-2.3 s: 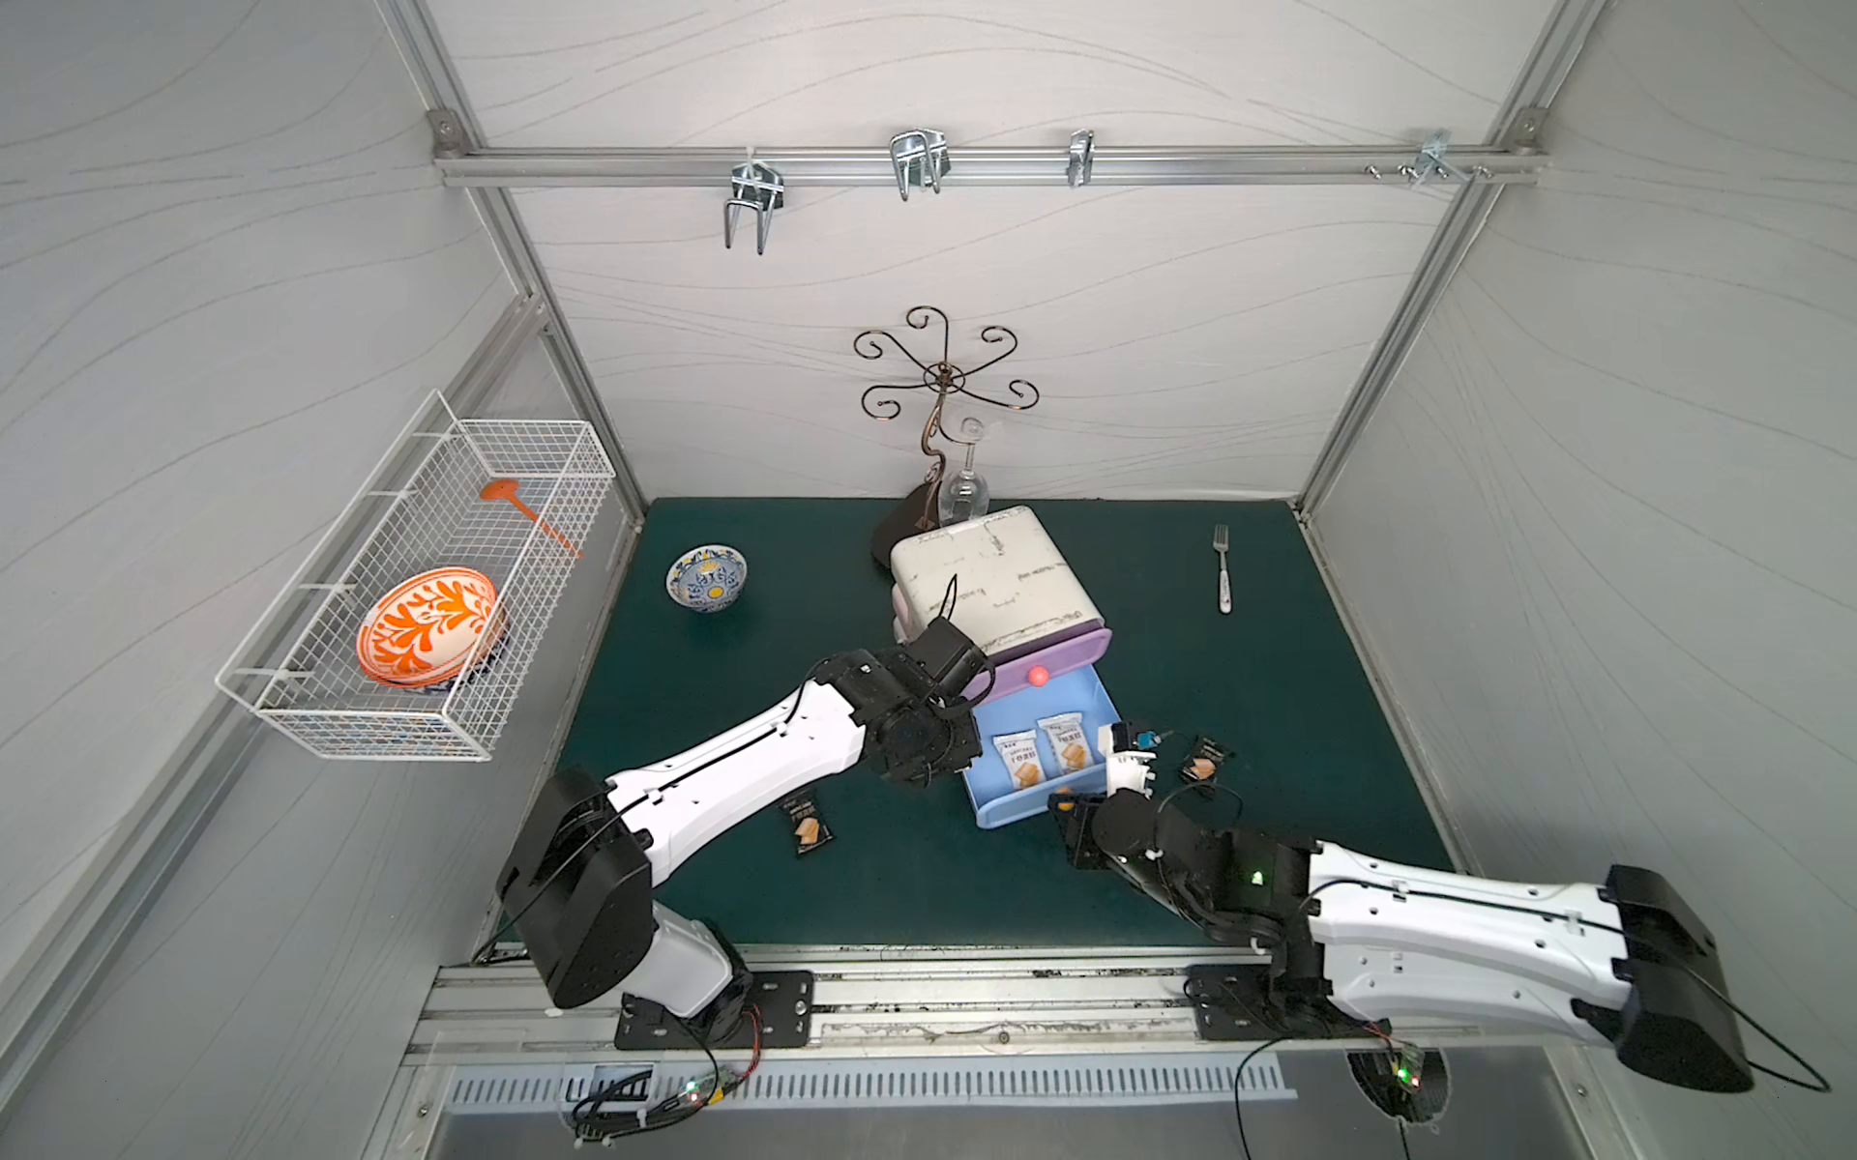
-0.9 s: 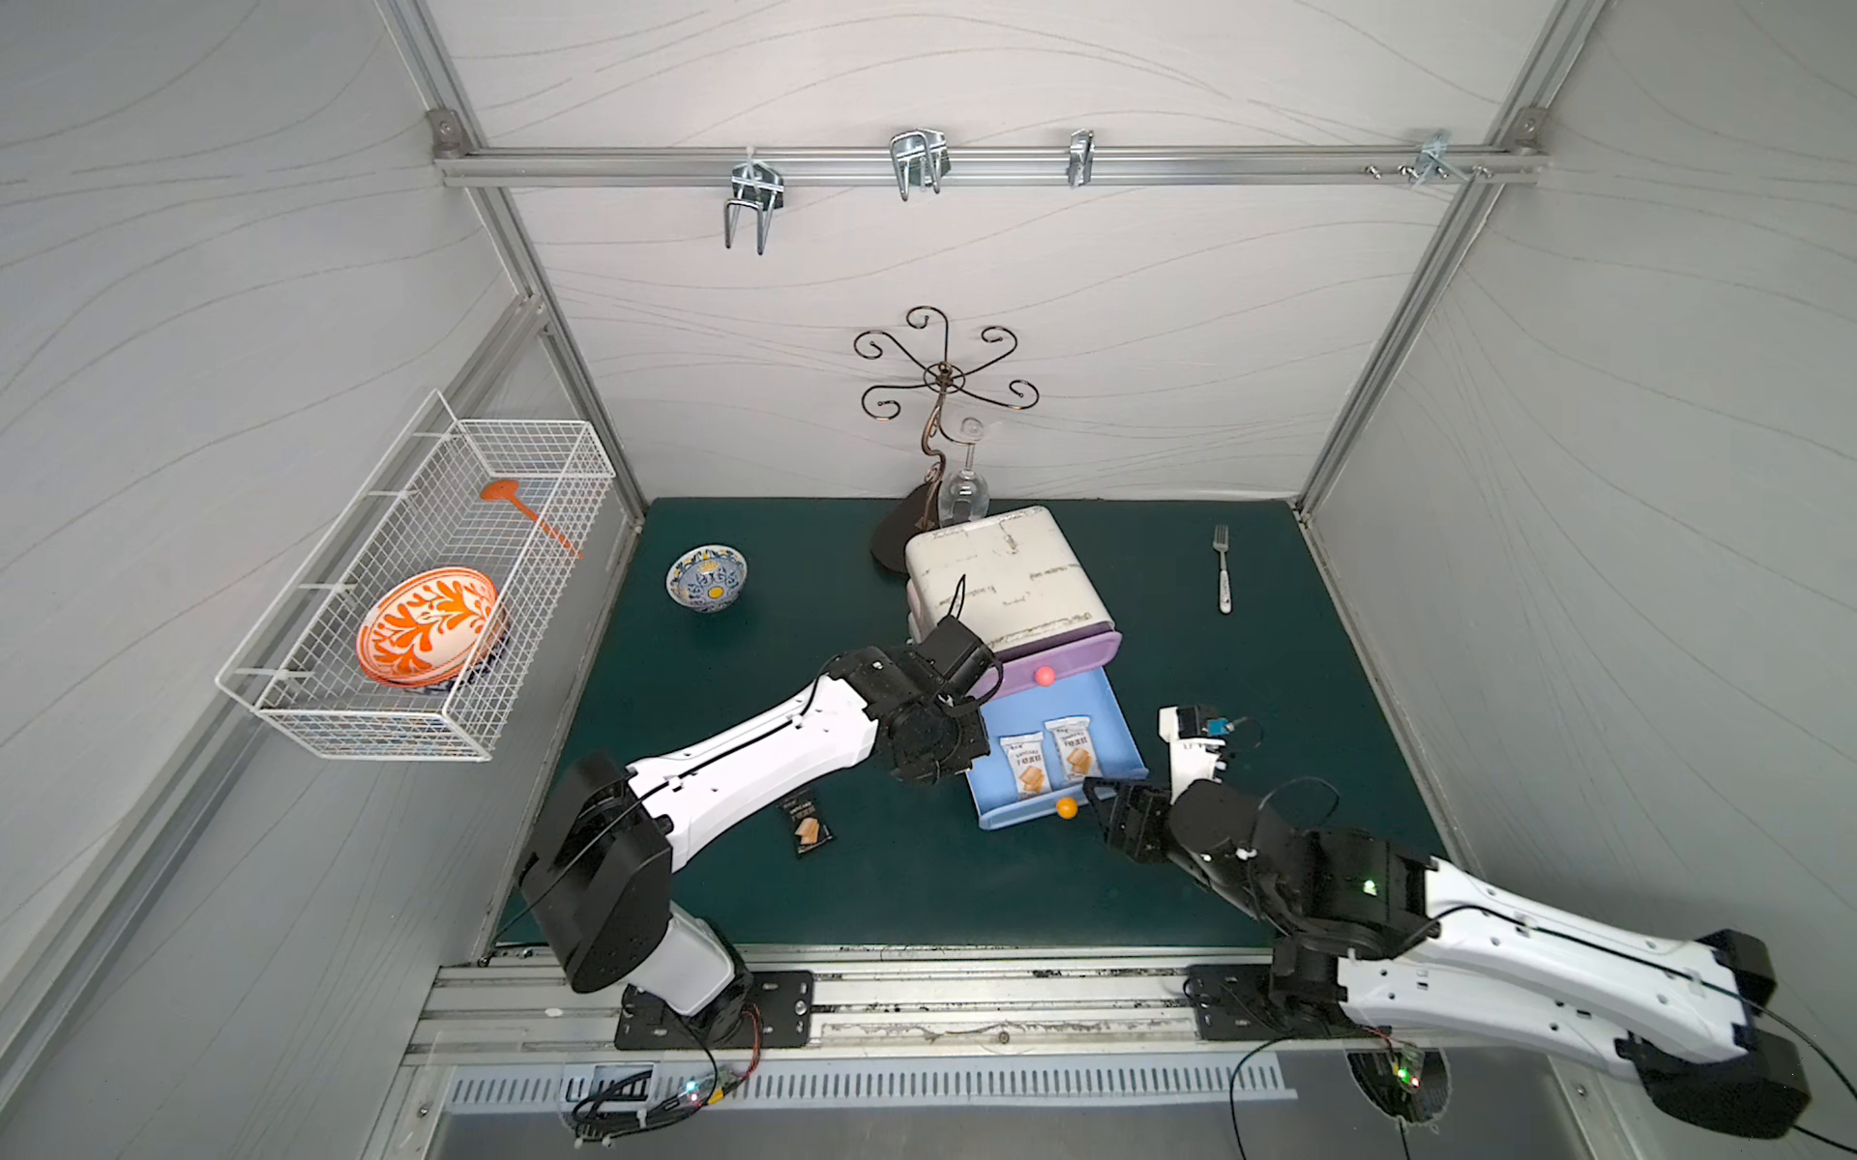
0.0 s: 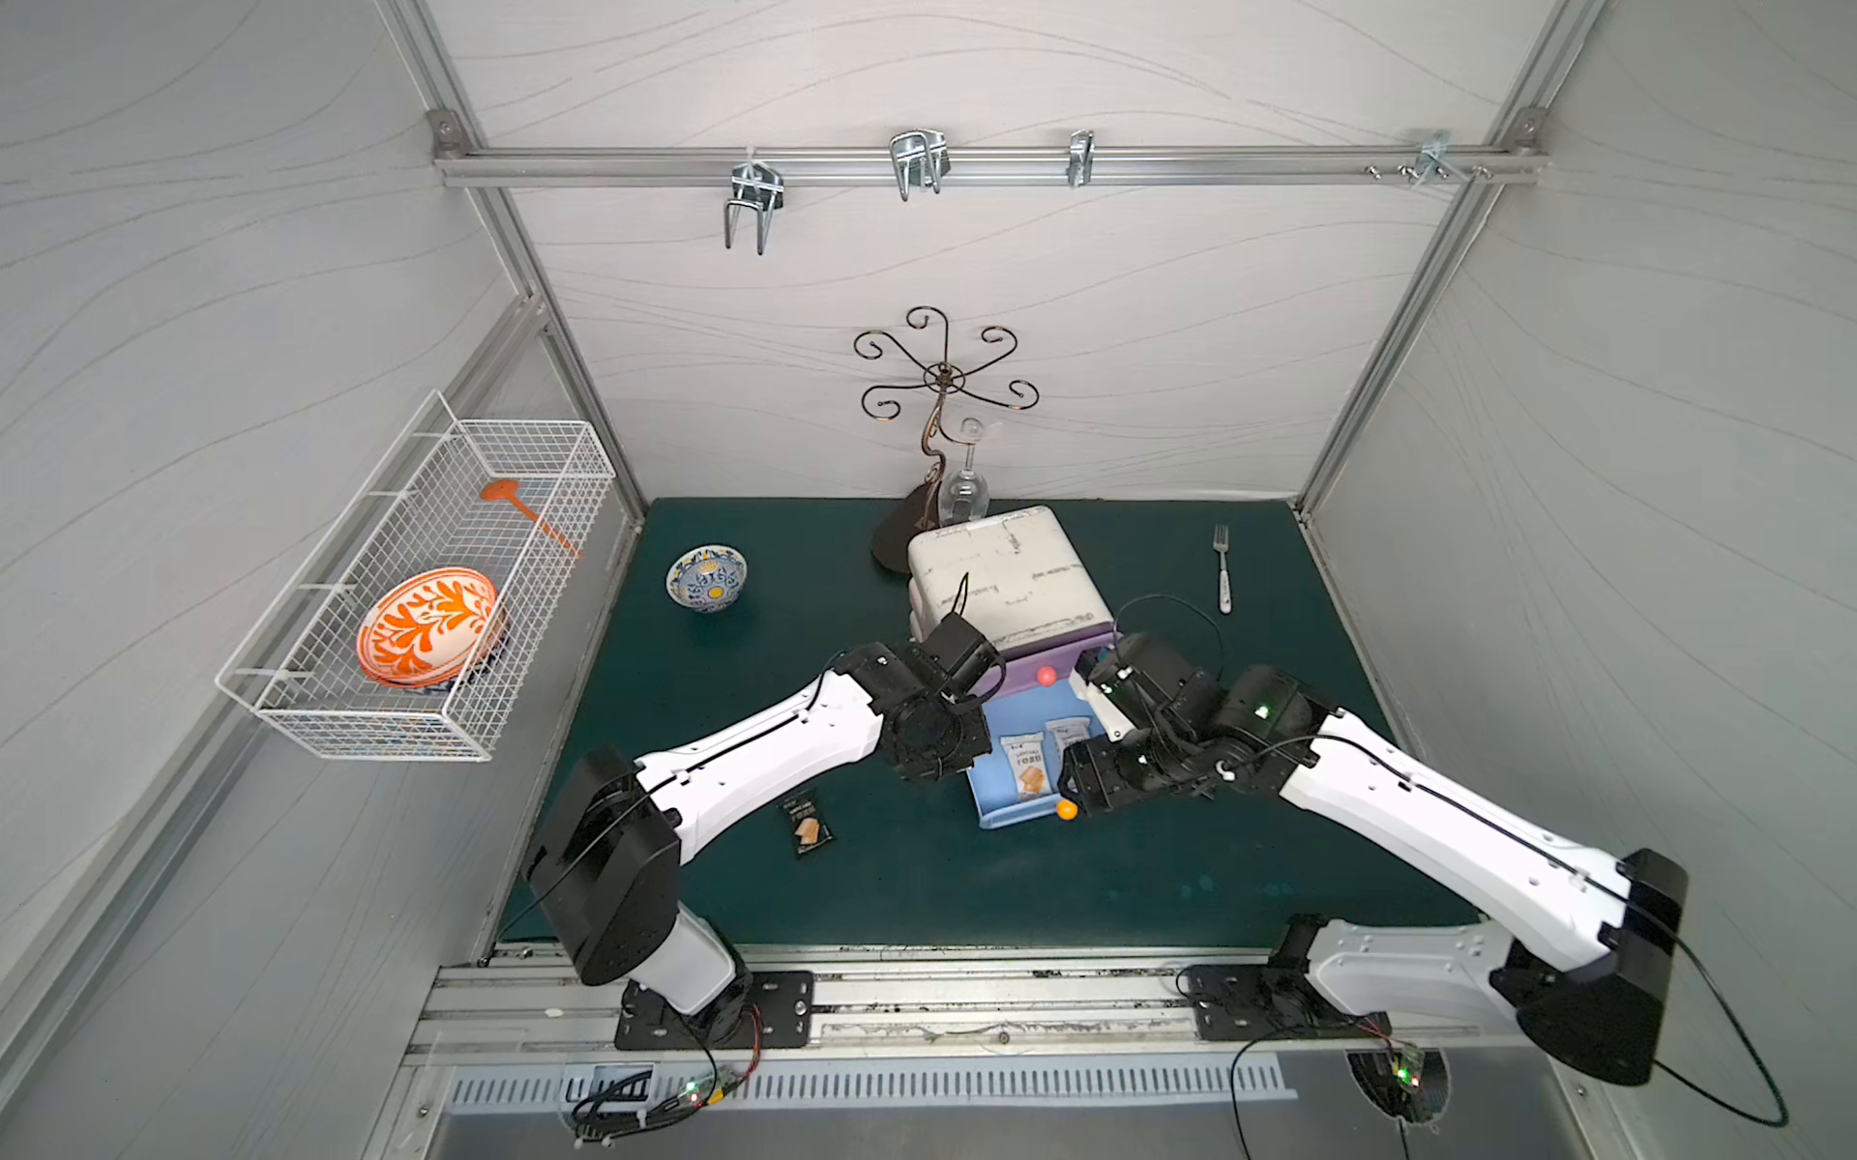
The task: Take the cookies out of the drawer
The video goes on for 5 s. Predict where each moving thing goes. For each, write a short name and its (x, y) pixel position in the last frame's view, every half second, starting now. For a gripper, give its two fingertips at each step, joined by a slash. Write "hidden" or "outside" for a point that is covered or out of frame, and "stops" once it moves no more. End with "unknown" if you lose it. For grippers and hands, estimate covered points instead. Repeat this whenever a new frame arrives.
right gripper: (1065, 789)/(1091, 768) (1062, 774)/(1094, 759) (1059, 760)/(1097, 751) (1056, 756)/(1097, 744) (1056, 752)/(1096, 741) (1054, 745)/(1093, 734) (1057, 745)/(1090, 734) (1061, 743)/(1085, 734) (1065, 739)/(1079, 733) (1064, 734)/(1079, 728) (1069, 720)/(1084, 714)

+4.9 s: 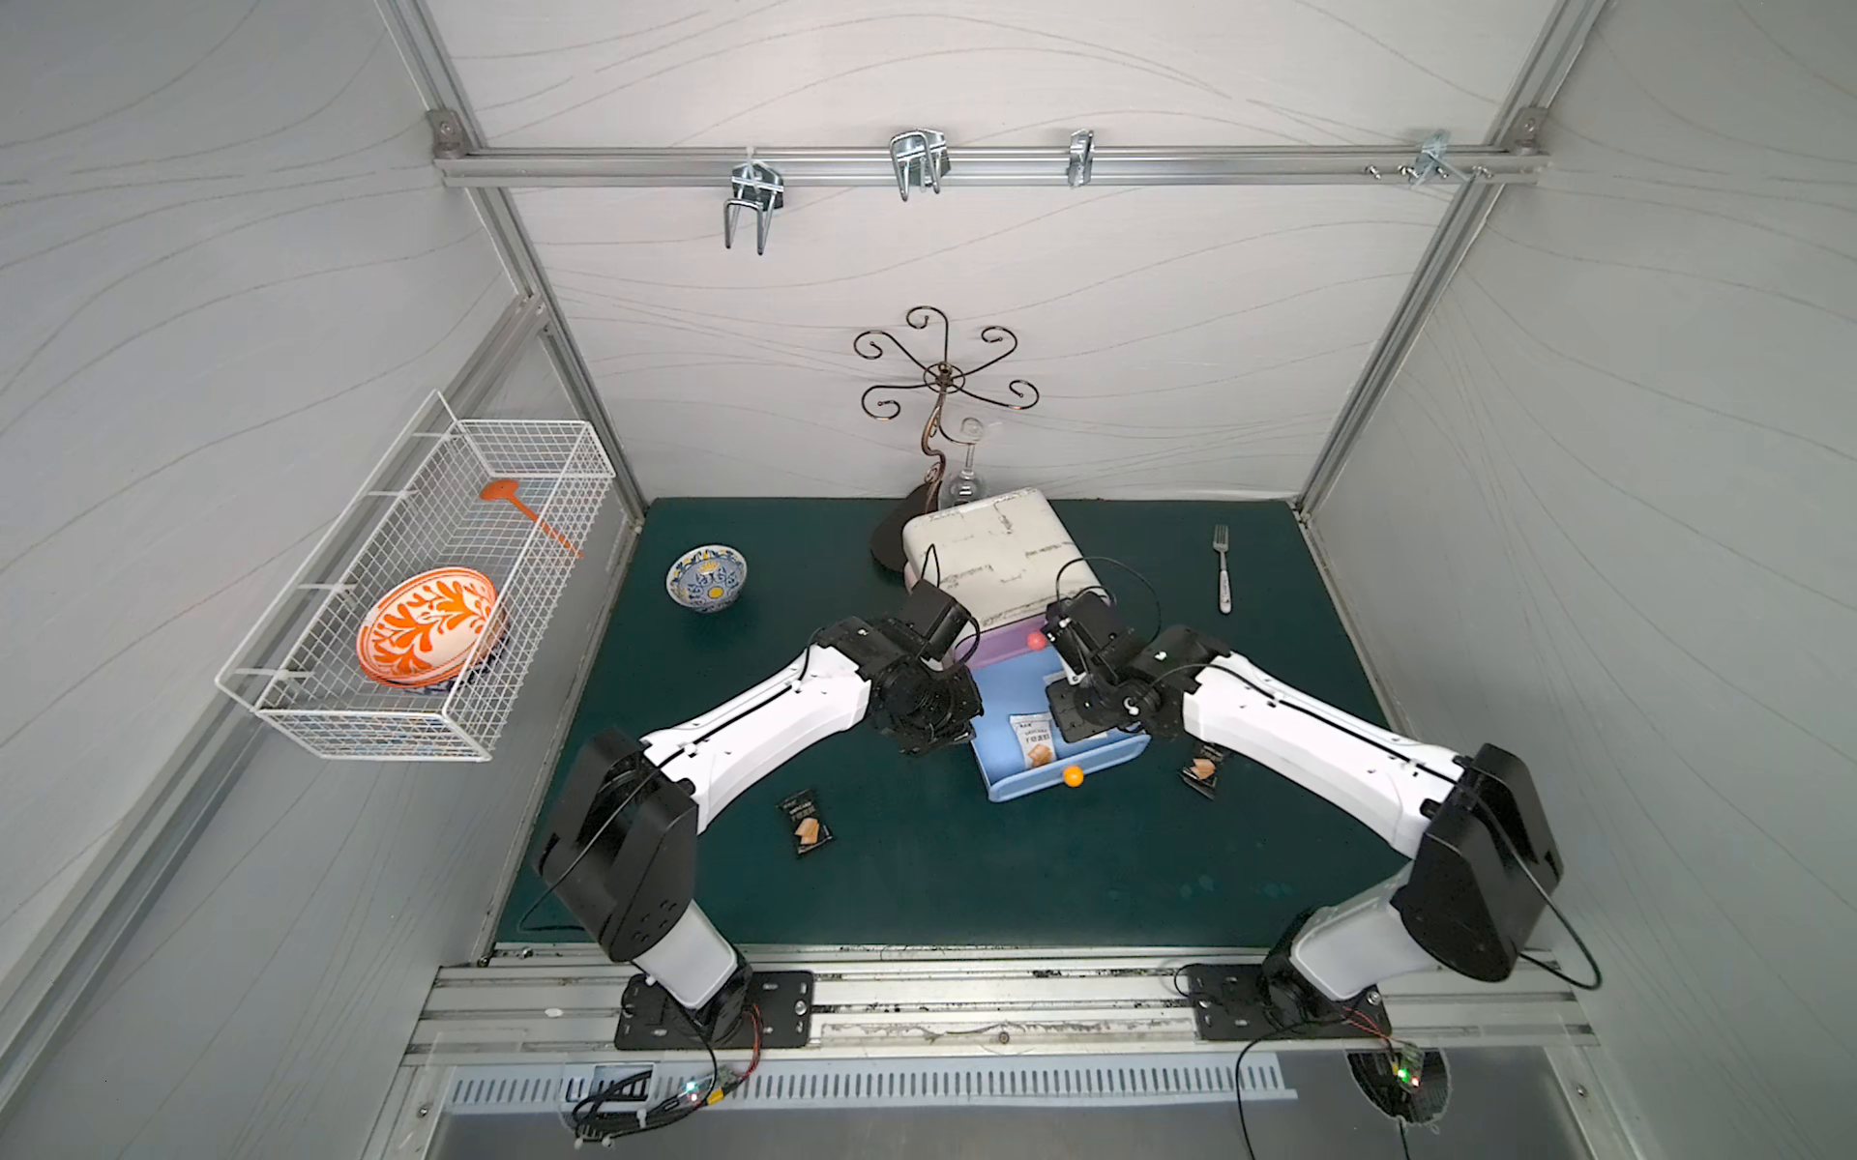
blue drawer with orange knob: (1050, 716) (1050, 713) (1050, 713) (1050, 713) (1050, 711) (1049, 705) (1044, 697) (1039, 686) stops
white cookie packet: (1033, 737) (1033, 734) (1033, 734) (1033, 734) (1033, 731) (1032, 726) (1028, 717) (1024, 706) stops
left gripper: (960, 734)/(975, 725) (960, 730)/(975, 722) (960, 728)/(975, 719) (960, 728)/(975, 719) (960, 726)/(975, 717) (959, 720)/(974, 711) (949, 718)/(965, 708) (945, 715)/(971, 702) (984, 687)/(1045, 681) (985, 700)/(1048, 694) (987, 708)/(1044, 703)
right gripper: (1062, 722)/(1077, 716) (1119, 709)/(1133, 704) (1219, 684)/(1233, 677) (1158, 666)/(1172, 634) (1108, 683)/(1127, 666) (1108, 689)/(1127, 679) (1106, 683)/(1123, 676) (1102, 674)/(1117, 669) stops

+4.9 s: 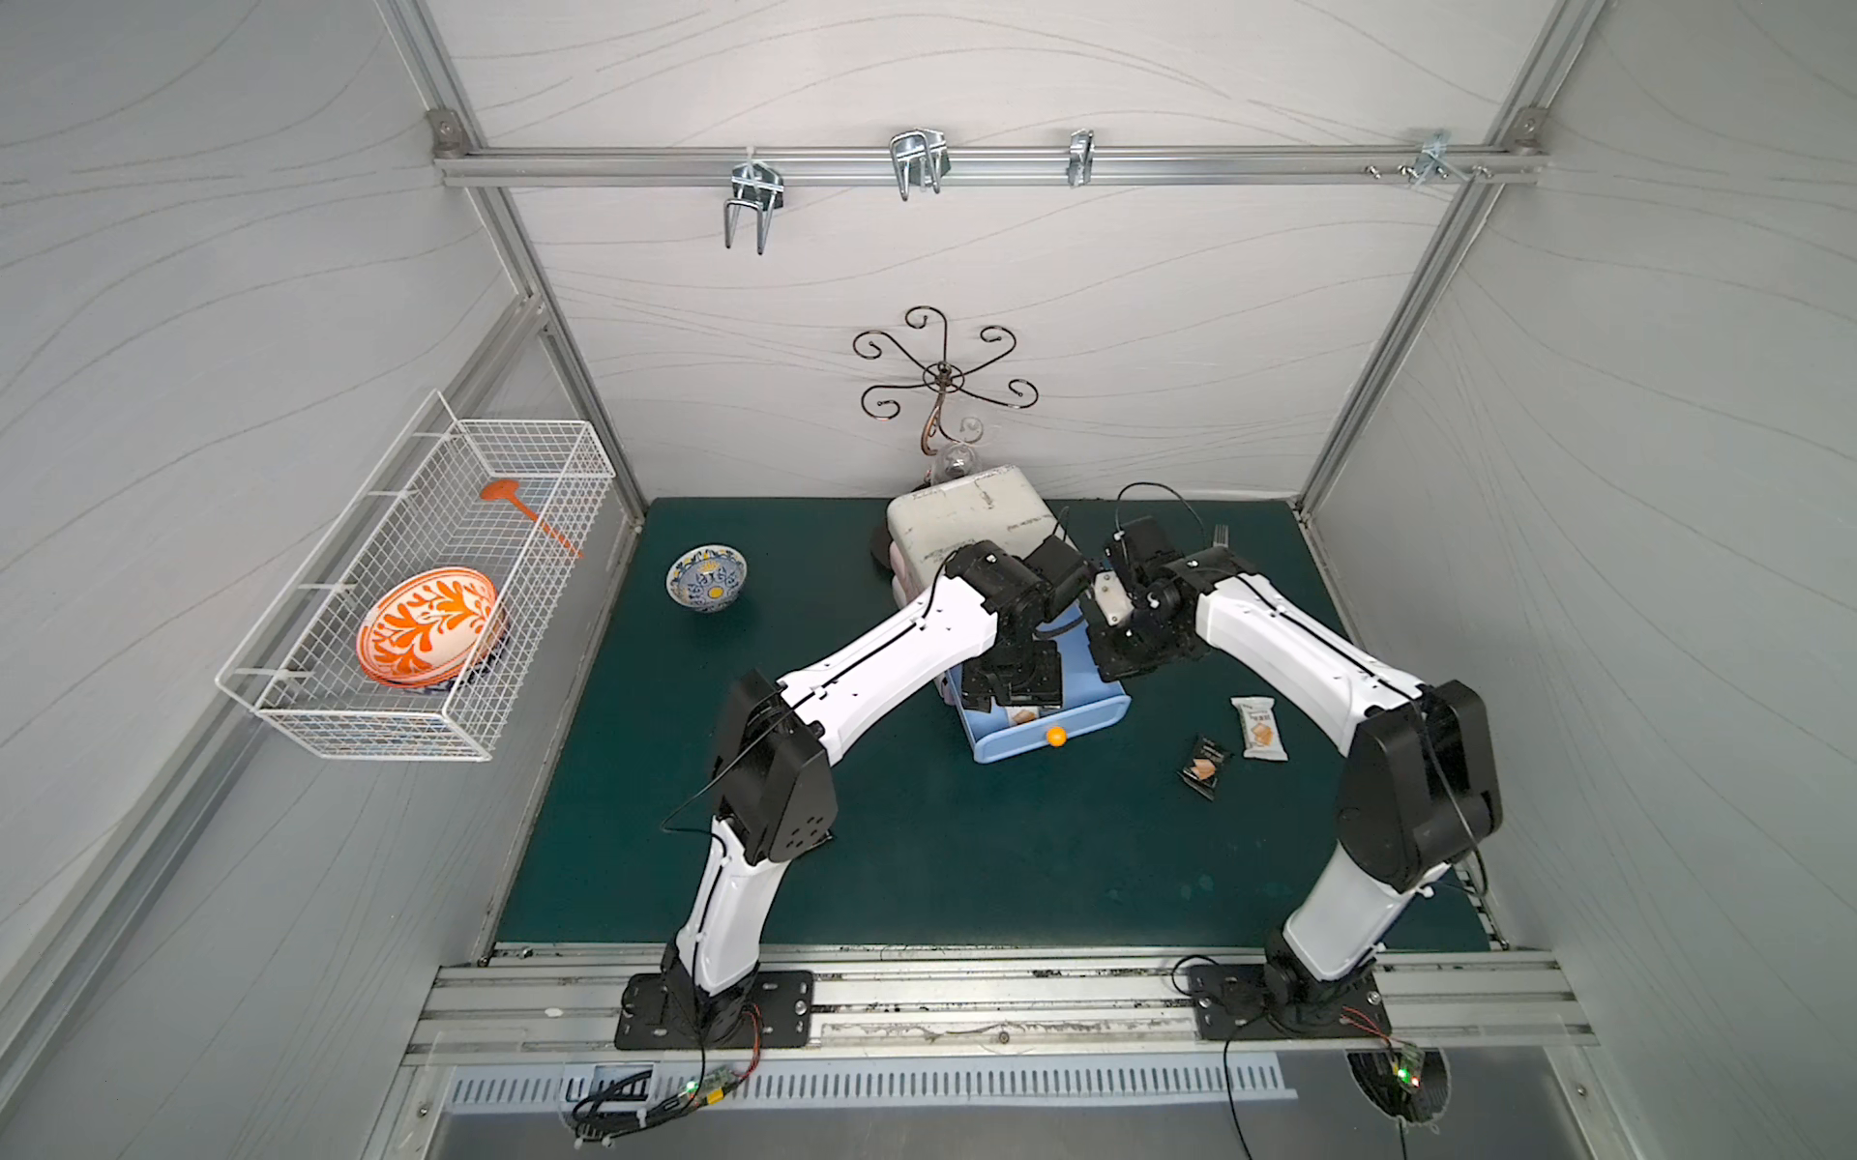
white cookie packet: (1018, 702) (1016, 699) (1013, 699) (1013, 699) (1010, 693) (1007, 658) (888, 707) (882, 732) (868, 744) stops
left gripper: (986, 708)/(1048, 702) (989, 710)/(1036, 705) (998, 710)/(1027, 708) (1004, 710)/(1019, 708) (1004, 705)/(1016, 702) (999, 661)/(1013, 658) (879, 704)/(893, 701) (873, 727)/(888, 724) (870, 679)/(905, 656) (930, 570)/(930, 522) (991, 536)/(983, 492)

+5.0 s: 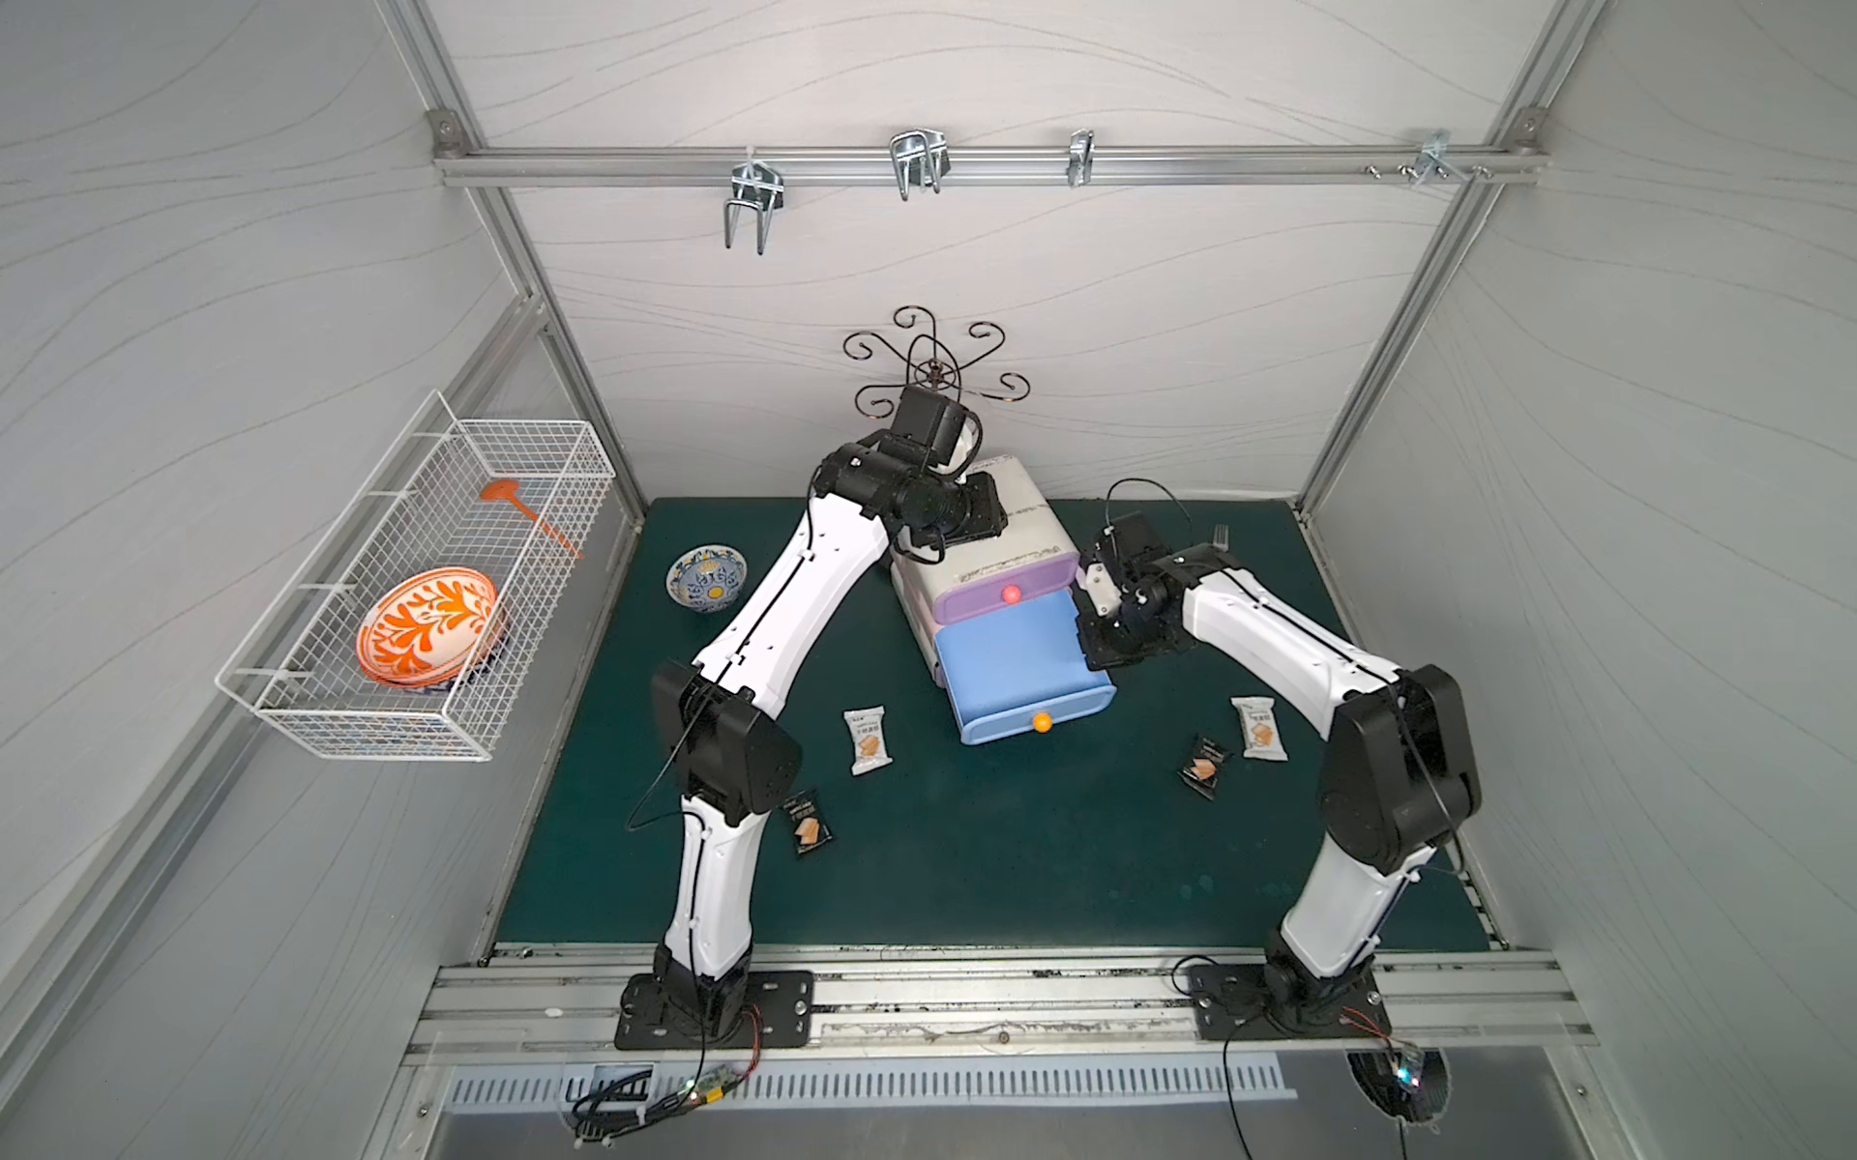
blue drawer with orange knob: (1024, 664) (1021, 661) (1024, 661) (1021, 650) (1010, 632) (1007, 623) (1007, 623) (1000, 616) (988, 601) stops
left gripper: (995, 534)/(986, 490) (1016, 545)/(1004, 505) (1024, 548)/(1013, 510) (1024, 551)/(1013, 513) (1024, 551)/(1013, 513) (1027, 554)/(1016, 516) (1027, 554)/(1016, 516) (1026, 554)/(1014, 516) (1024, 553)/(1011, 515) (1022, 552)/(1006, 512) (987, 543)/(961, 503)
right gripper: (1085, 658)/(1100, 652) (1085, 658)/(1100, 652) (1088, 655)/(1103, 650) (1085, 644)/(1100, 638) (1074, 618)/(1088, 612) (1056, 609)/(1077, 600) (1097, 662)/(1110, 644) (1060, 679)/(1073, 660) (1029, 645)/(1044, 634) (1026, 640)/(1040, 628) (1086, 570)/(1099, 547)

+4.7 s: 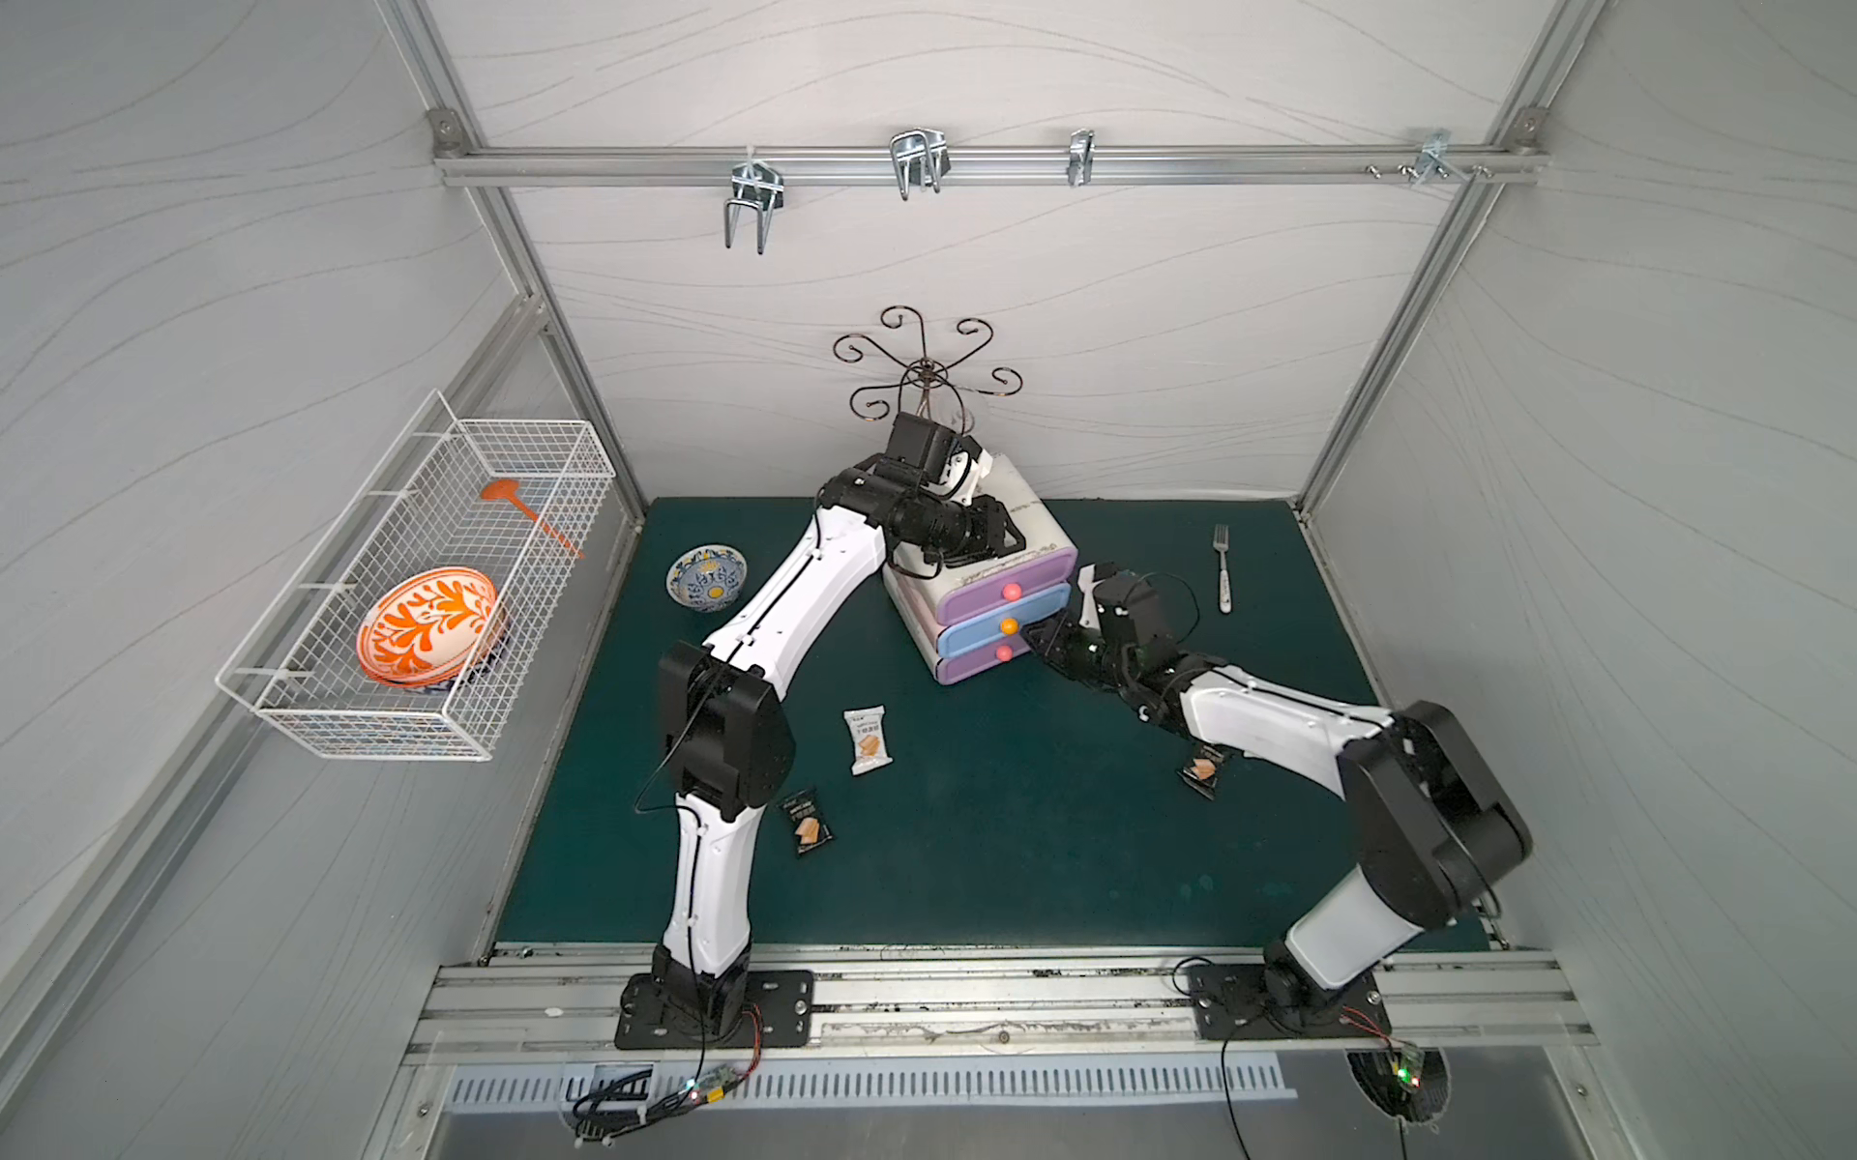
small white cabinet with pastel drawers: (978, 560) (978, 560) (978, 560) (978, 560) (978, 562) (985, 583) (992, 610) (992, 633) stops
blue drawer with orange knob: (981, 589) (981, 589) (981, 589) (981, 589) (981, 591) (987, 613) (995, 642) (995, 665) stops
left gripper: (1021, 551)/(1004, 510) (969, 539)/(940, 499) (921, 553)/(916, 506) (877, 565)/(894, 514) (888, 563)/(914, 508) (896, 581)/(929, 525) (902, 608)/(940, 553) (898, 636)/(938, 585) (876, 612)/(906, 572) (913, 542)/(933, 506) (924, 560)/(943, 534)
right gripper: (1024, 638)/(1039, 626) (1117, 536)/(1129, 507) (1095, 511)/(1087, 482) (1072, 490)/(1046, 461) (1063, 529)/(1024, 495) (1069, 557)/(1026, 523) (1077, 579)/(1035, 548) (1077, 595)/(1033, 566) (1087, 597)/(1046, 569) (1132, 603)/(1110, 580) (1117, 663)/(1102, 641)

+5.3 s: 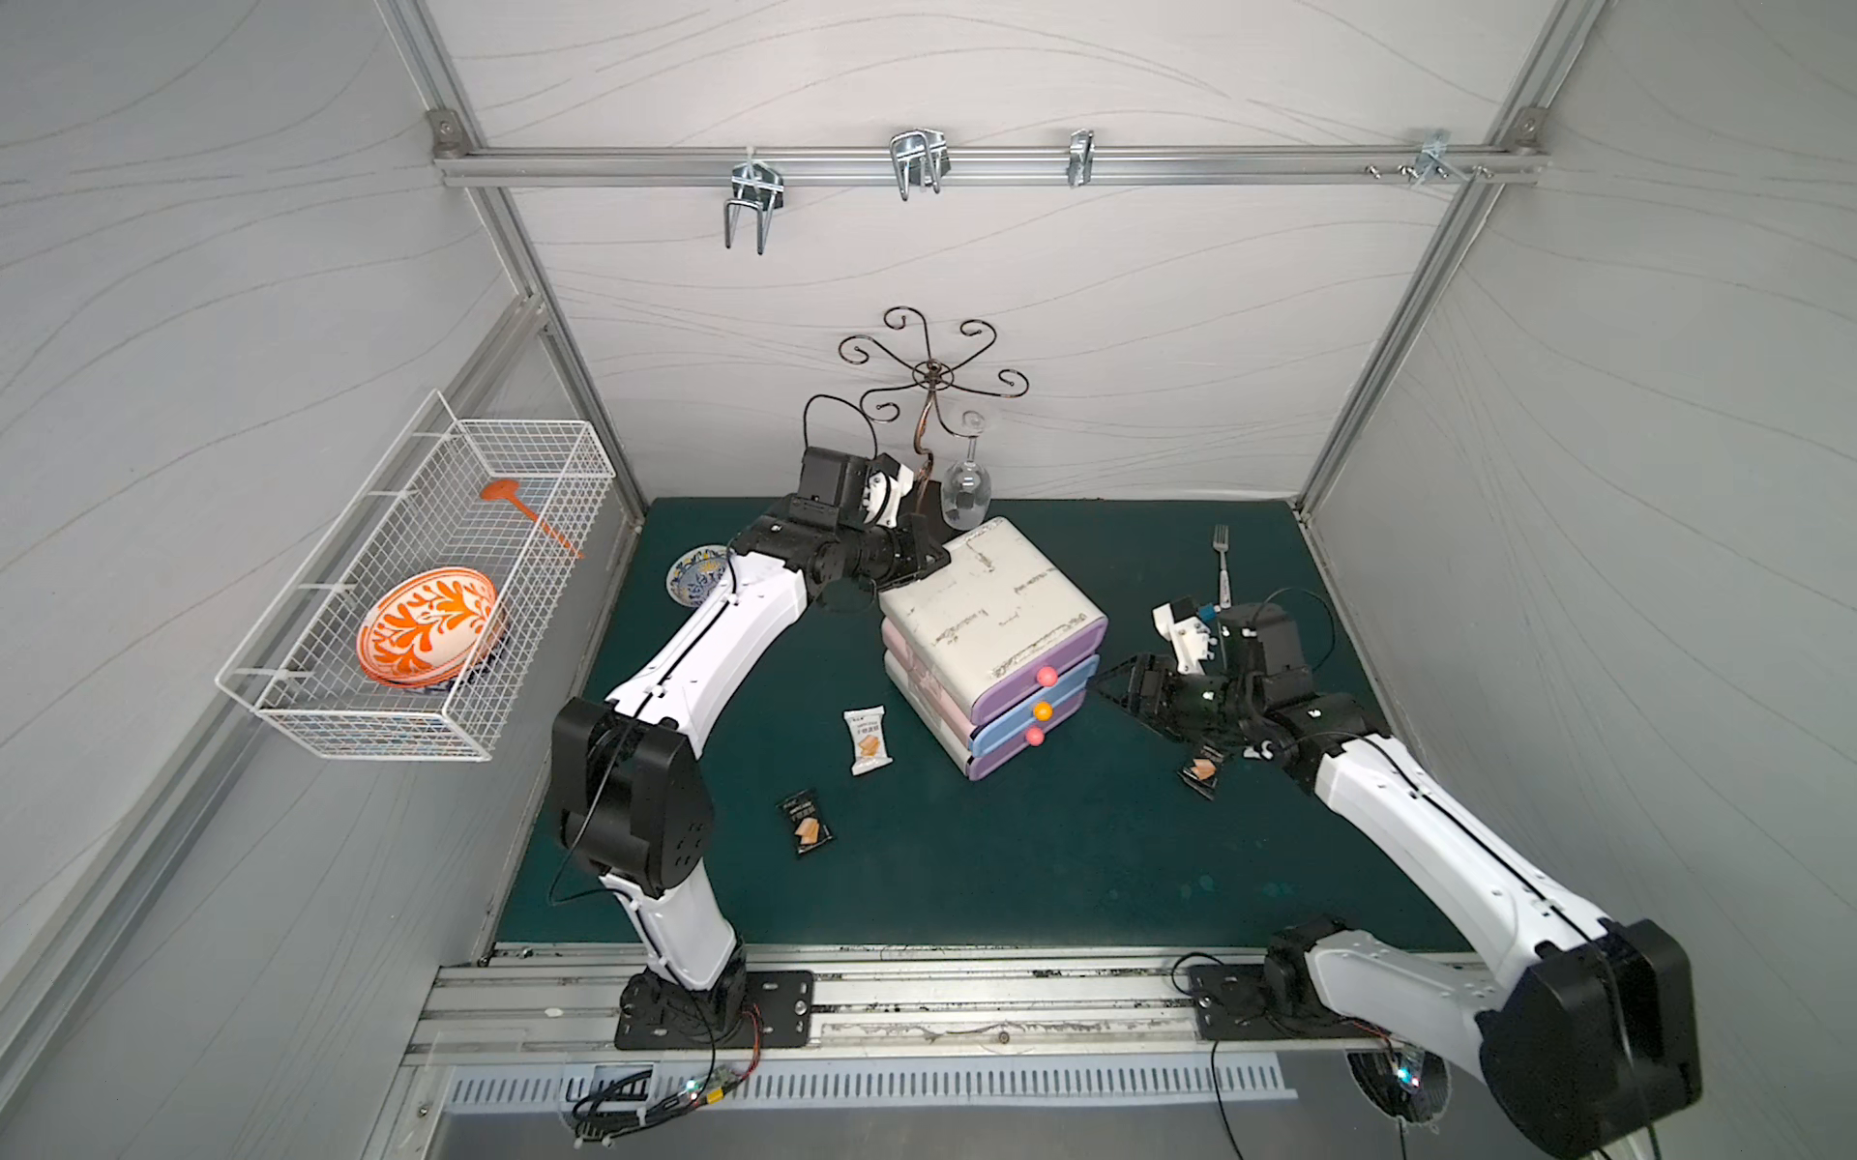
right gripper: (1108, 699)/(1097, 679) (1091, 725)/(1077, 705) (1077, 760)/(1071, 737) (1055, 743)/(1049, 723) (1045, 737)/(1039, 714) (1031, 745)/(1025, 724) stops

